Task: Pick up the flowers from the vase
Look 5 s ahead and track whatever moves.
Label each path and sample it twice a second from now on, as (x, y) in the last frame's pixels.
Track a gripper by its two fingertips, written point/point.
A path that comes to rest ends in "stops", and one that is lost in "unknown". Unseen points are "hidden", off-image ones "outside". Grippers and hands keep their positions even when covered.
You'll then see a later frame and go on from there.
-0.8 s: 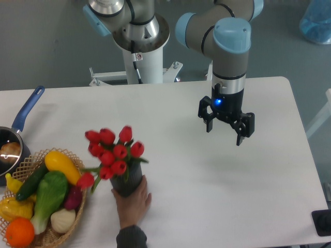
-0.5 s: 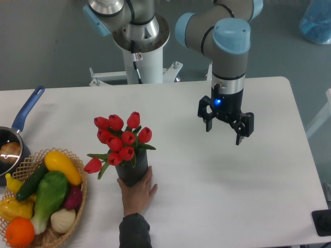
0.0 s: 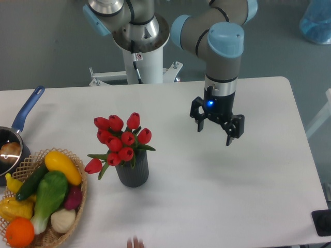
red tulip bouquet: (122, 143) (122, 143) (122, 143) (122, 143) (121, 143) (120, 144) (121, 146) (125, 145) (131, 144) (140, 135) (157, 121)
dark gray ribbed vase: (131, 163) (131, 163) (131, 163) (131, 163) (131, 163) (130, 162) (125, 160) stops
gripper: (230, 143)/(203, 130) (208, 141)/(182, 128) (185, 148)/(158, 132) (177, 150)/(151, 132) (153, 155)/(129, 135) (146, 158)/(123, 136) (135, 157)/(119, 141) (127, 149)/(126, 148) (133, 148)/(133, 147) (141, 140)/(140, 139) (149, 127)/(148, 126)

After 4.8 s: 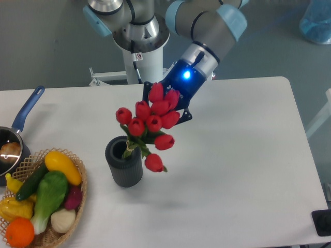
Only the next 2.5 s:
red tulip bouquet: (147, 125) (170, 116) (192, 107) (211, 109) (224, 121) (234, 131)
gripper: (145, 132)/(144, 131) (157, 120)/(156, 119) (177, 112)/(176, 111) (204, 117)/(204, 117) (223, 127)/(223, 127) (239, 135)/(238, 135)

